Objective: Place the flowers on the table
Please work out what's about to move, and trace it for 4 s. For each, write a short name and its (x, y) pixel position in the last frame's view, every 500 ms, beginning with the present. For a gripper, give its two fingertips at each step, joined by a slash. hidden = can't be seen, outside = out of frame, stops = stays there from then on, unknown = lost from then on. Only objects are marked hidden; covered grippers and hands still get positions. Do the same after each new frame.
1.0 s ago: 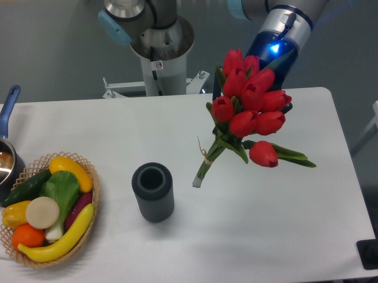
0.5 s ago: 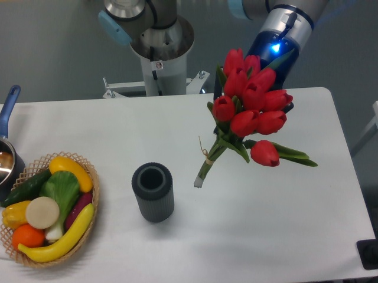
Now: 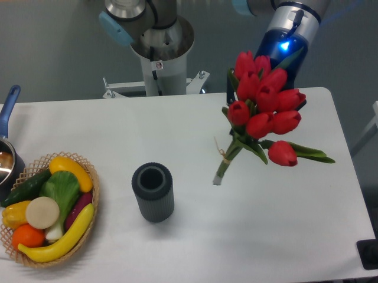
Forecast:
red tulip bouquet: (263, 114) (274, 127) (270, 141) (259, 157) (251, 179) (246, 195) (242, 199) stops
gripper: (253, 142)/(231, 133) (270, 152)/(249, 146) (280, 155)/(260, 151) (273, 153)/(257, 148) (264, 175)/(250, 168) (265, 191)/(249, 182) (271, 189)/(242, 173) (276, 170)/(249, 149) (305, 130)/(281, 107)

